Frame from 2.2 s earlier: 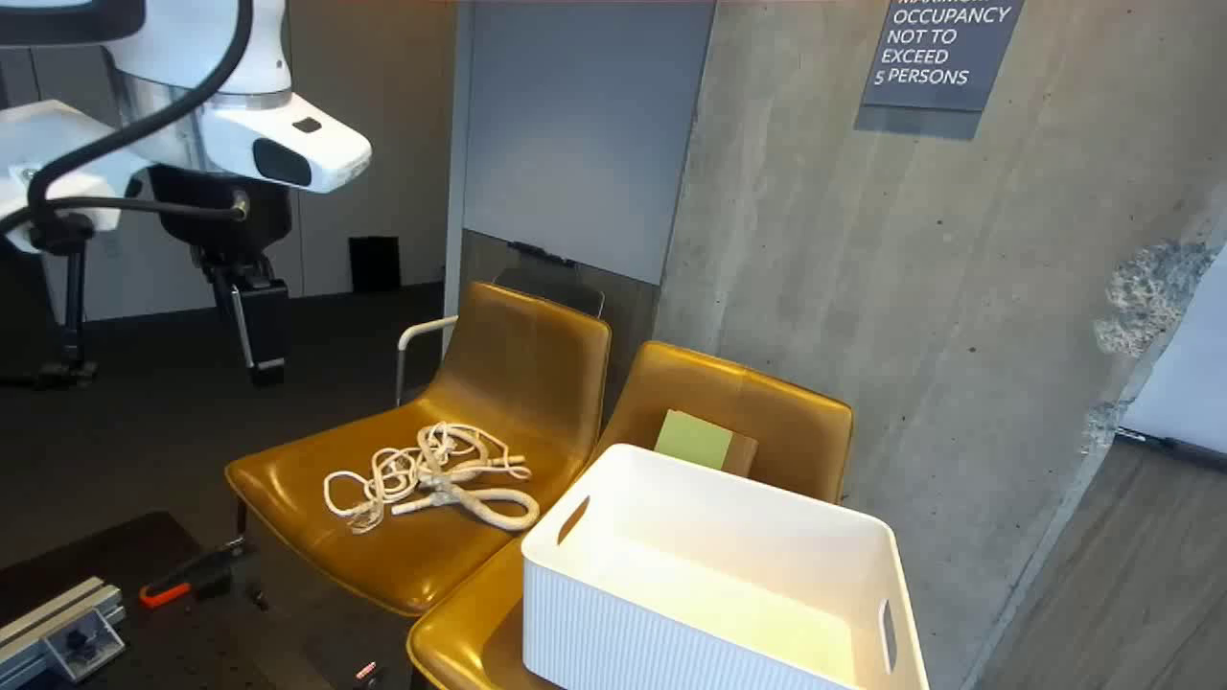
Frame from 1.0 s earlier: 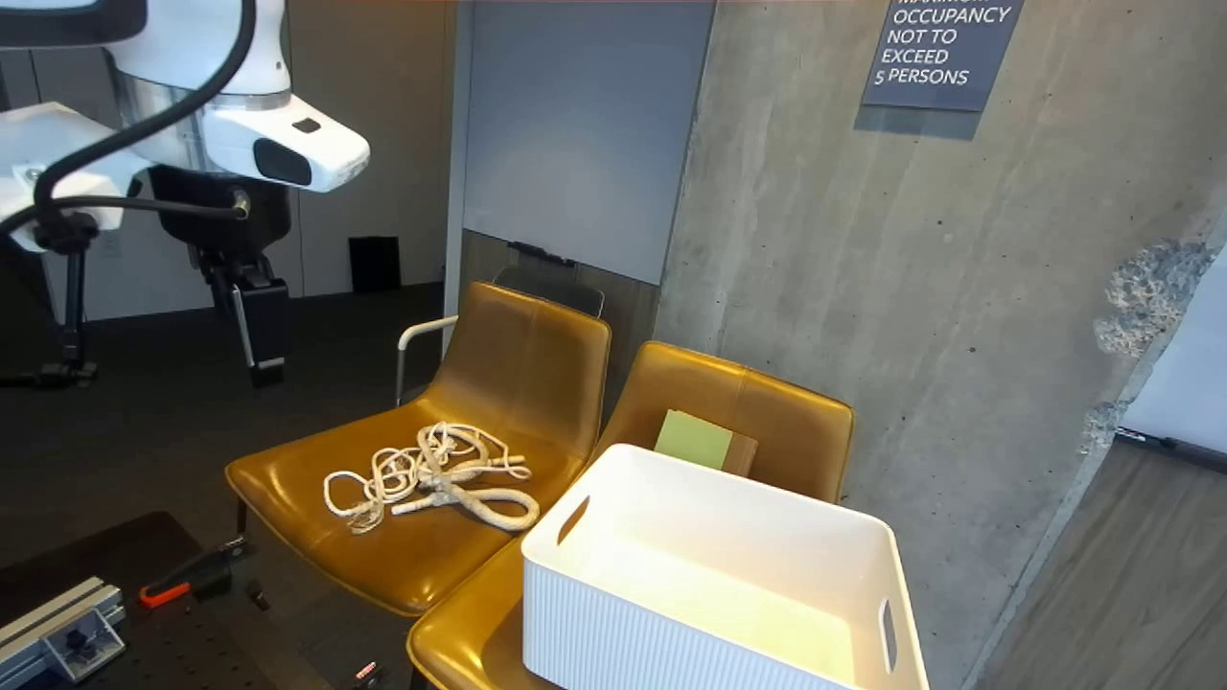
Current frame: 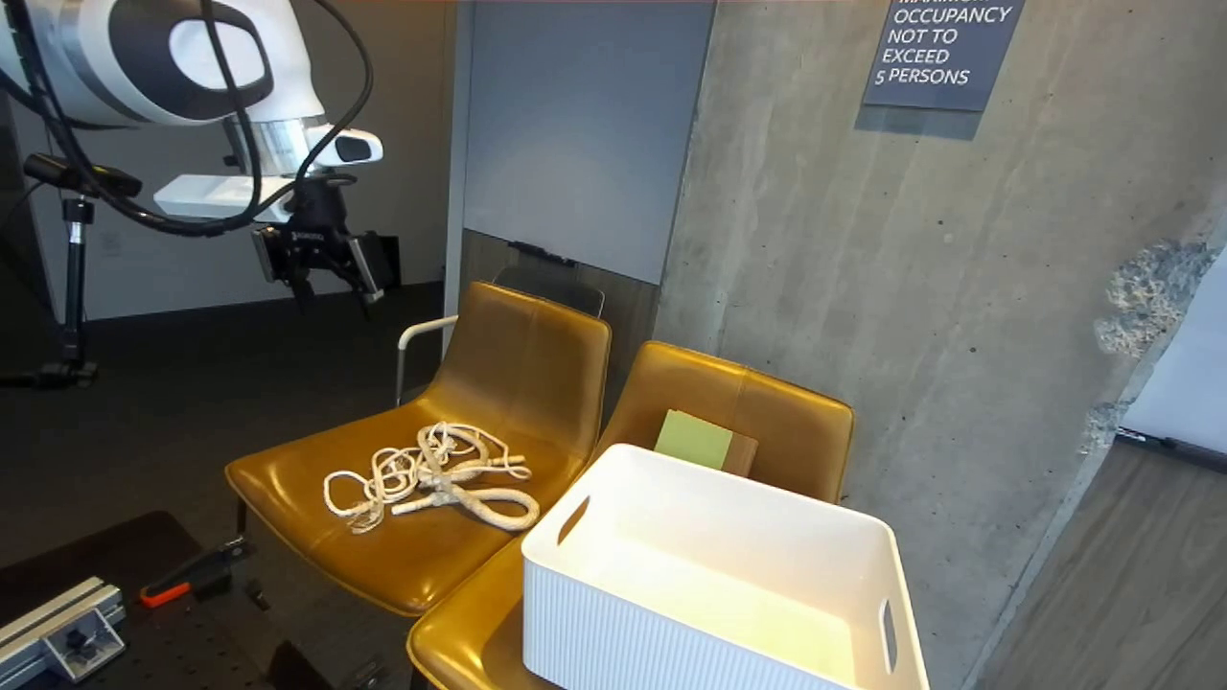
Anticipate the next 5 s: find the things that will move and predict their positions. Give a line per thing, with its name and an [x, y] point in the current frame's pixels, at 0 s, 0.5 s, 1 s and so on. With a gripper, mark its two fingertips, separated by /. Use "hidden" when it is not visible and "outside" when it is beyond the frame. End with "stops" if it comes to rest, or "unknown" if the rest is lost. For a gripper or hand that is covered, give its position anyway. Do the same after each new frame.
medium white rope with frayed ends: [443, 454] [443, 454] [443, 454] [443, 454] [443, 454] [443, 455] [445, 455] [444, 449] [441, 432] [433, 368] [409, 263]
gripper: [375, 318]/[316, 312] [435, 322]/[377, 332] [452, 367]/[398, 382] [463, 396]/[414, 410] [485, 411]/[437, 420] [470, 450]/[424, 458] [459, 460]/[437, 463] [444, 462]/[438, 463] [412, 399]/[406, 401] [414, 276]/[409, 278] [412, 130]/[407, 133]

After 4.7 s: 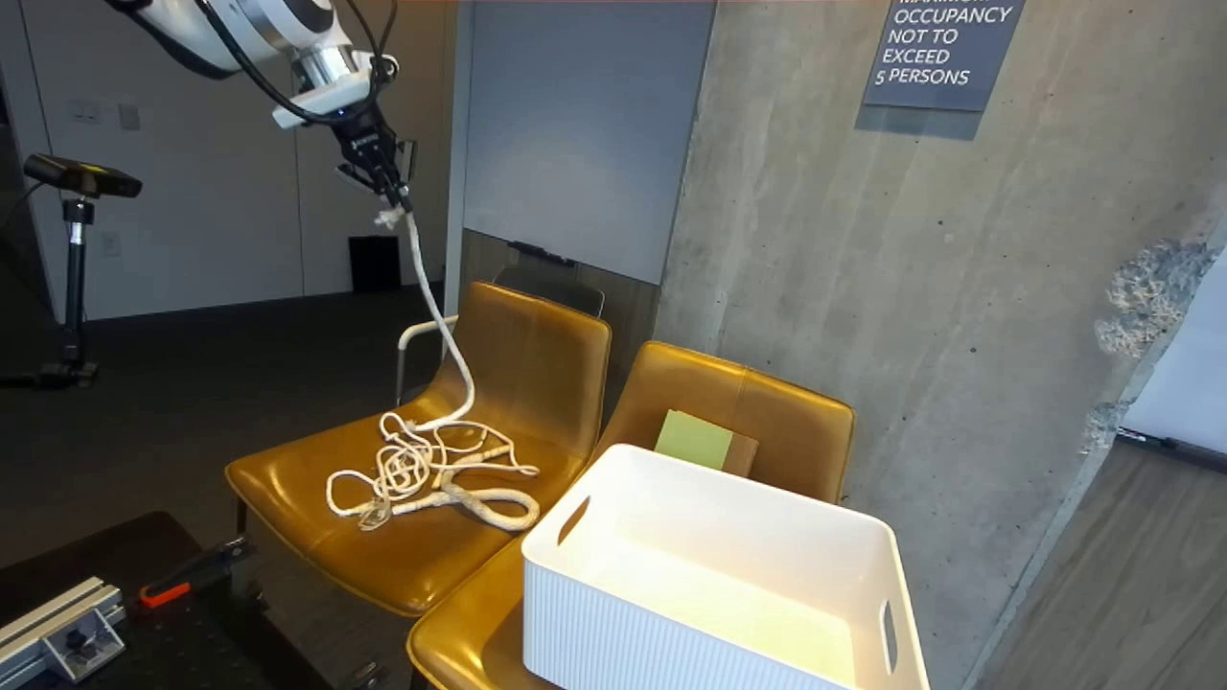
medium white rope with frayed ends: [429, 330] [392, 204] [500, 207] [618, 219] [721, 242] [721, 329] [721, 417] [675, 578] [671, 590] stops
gripper: [412, 211]/[407, 213] [421, 54]/[416, 56] outside outside [780, 5]/[771, 5] [802, 188]/[794, 185] [781, 237]/[770, 235] [729, 255]/[679, 240] [645, 258]/[575, 244] [540, 324]/[480, 324] [515, 410]/[455, 422]

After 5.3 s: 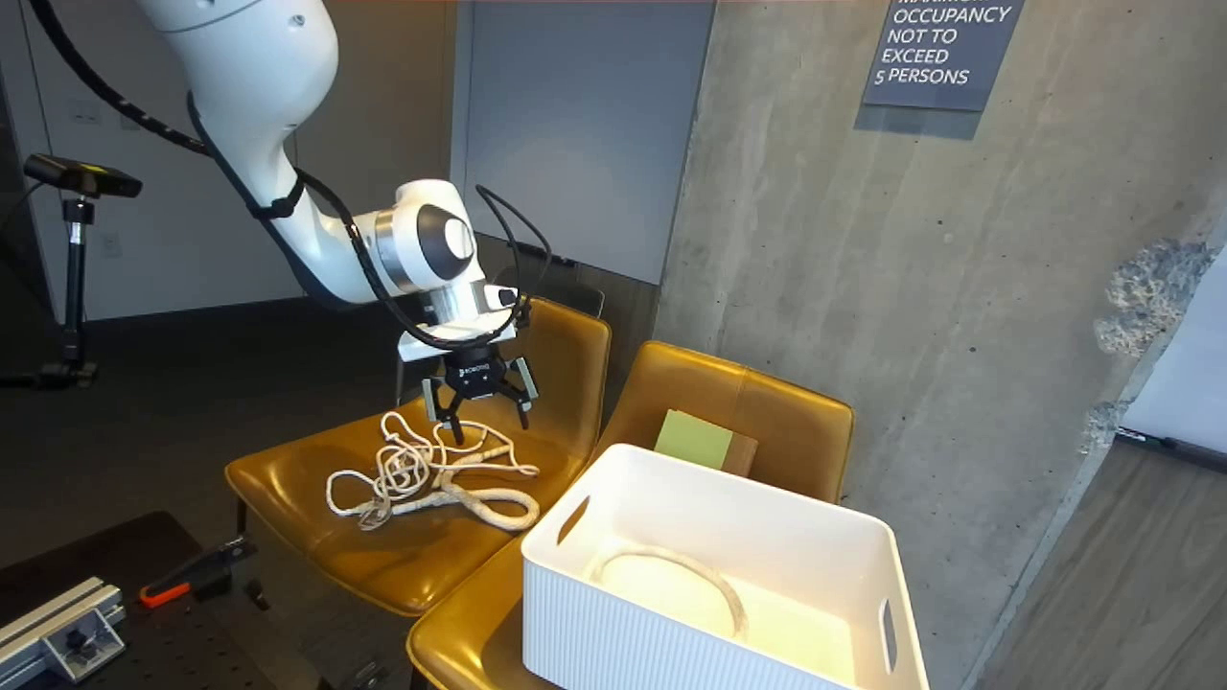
thick white rope: [475, 495] [475, 495] [477, 495] [480, 494] [493, 487] [505, 444] [518, 401] [545, 332] [638, 264] [742, 294] [763, 405]
gripper: [525, 425]/[467, 440] [504, 476]/[444, 489] [502, 482]/[445, 496] [523, 498]/[486, 508] [522, 507]/[515, 509] [520, 479]/[514, 481] [510, 371]/[504, 373] [545, 237]/[539, 239] [642, 129]/[635, 132] [807, 152]/[797, 154] [780, 272]/[770, 272]

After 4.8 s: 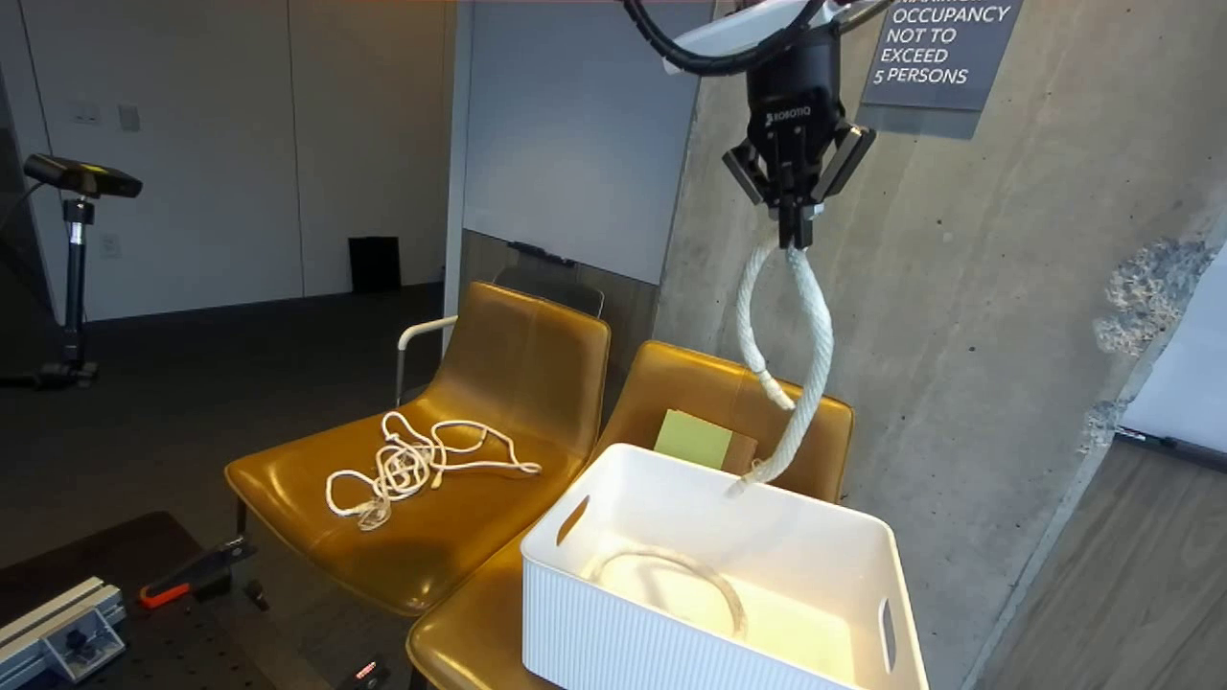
thick white rope: [784, 362] [730, 469] [676, 576] [673, 591] stops
gripper: [807, 243]/[797, 243] [765, 294]/[756, 293] [780, 331]/[737, 328] [635, 334]/[572, 328] [527, 388]/[467, 380] [429, 458]/[370, 448] [309, 465]/[244, 462] [321, 416]/[260, 422] [376, 429]/[321, 435] [373, 459]/[318, 465] [392, 484]/[337, 488]

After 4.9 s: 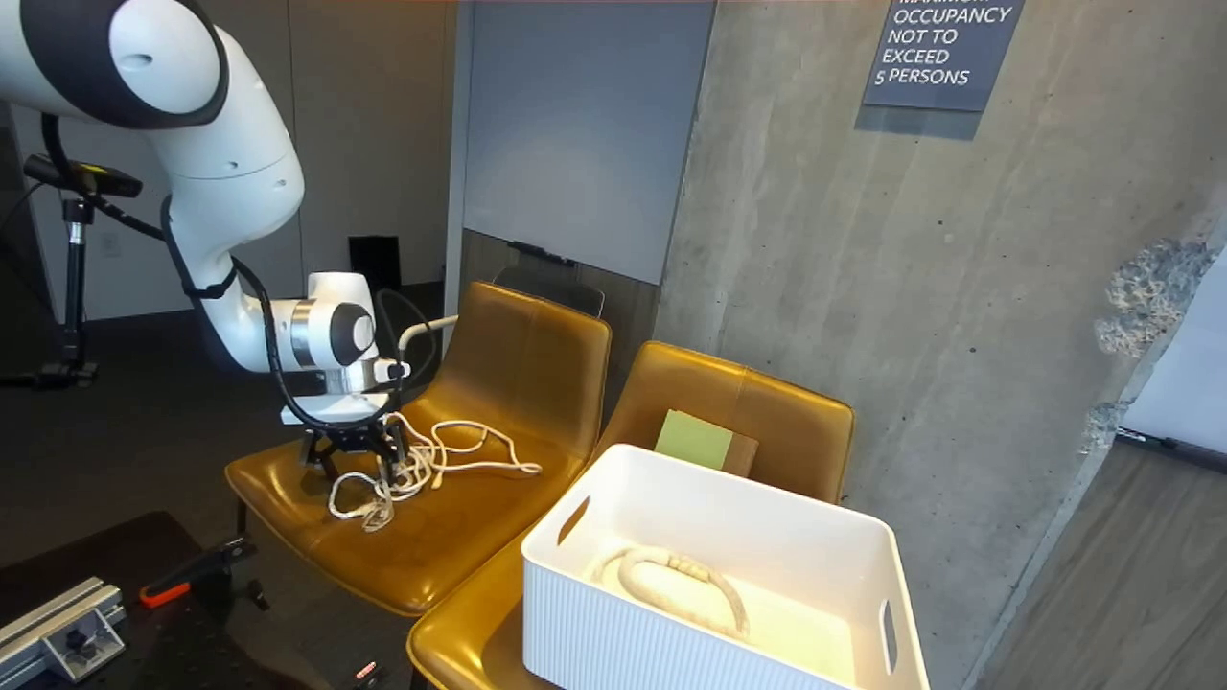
long thin white rope: [420, 471] [418, 473] [418, 473] [418, 473] [418, 473] [418, 473] [414, 473] [413, 467] [416, 455] [422, 405] [419, 333]
gripper: [393, 478]/[338, 483] [387, 497]/[332, 500] [387, 495]/[332, 498] [384, 475]/[330, 478] [407, 452]/[356, 455] [409, 466]/[358, 469] [386, 481]/[356, 482] [371, 477]/[371, 477] [382, 442]/[382, 442] [407, 336]/[407, 336] [403, 205]/[403, 205]

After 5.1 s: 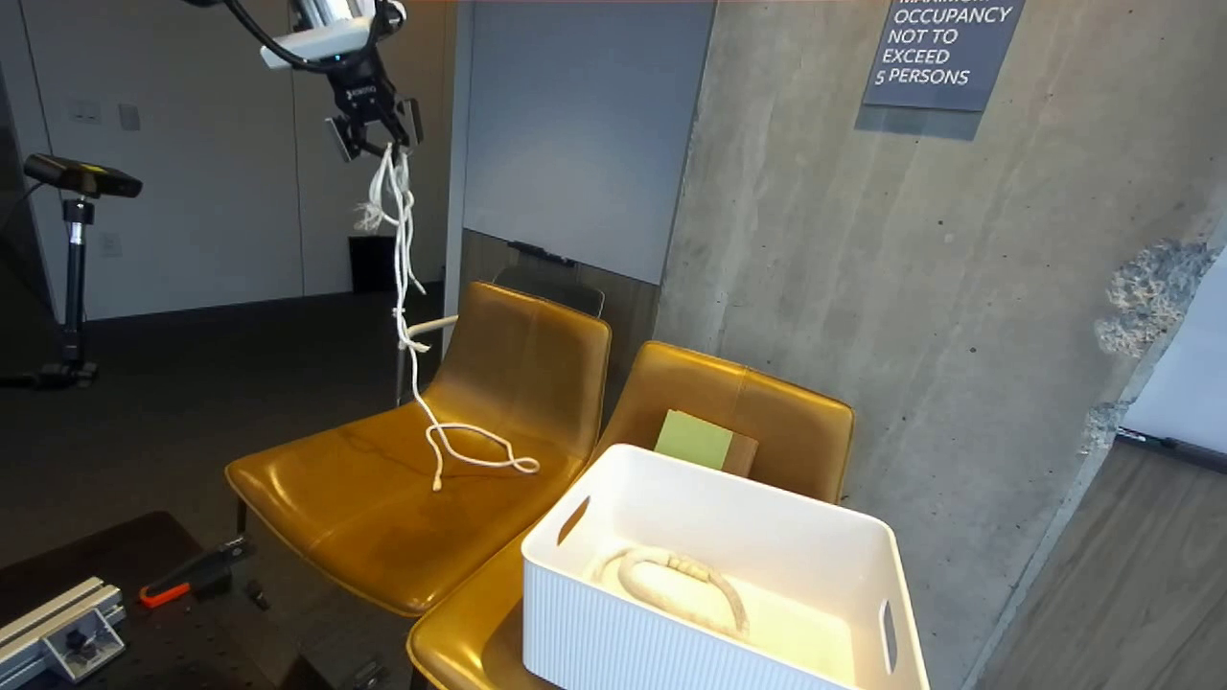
long thin white rope: [418, 314] [431, 251] [436, 229] [435, 315] [435, 464] stops
gripper: [402, 171]/[402, 171] [429, 78]/[429, 78] [437, 53]/[437, 53] [445, 48]/[434, 52] [437, 42]/[430, 44] [493, 152]/[478, 156] [549, 321]/[505, 327] [496, 451]/[443, 451] [480, 452]/[429, 449] [477, 450]/[428, 443] [464, 467]/[415, 459]

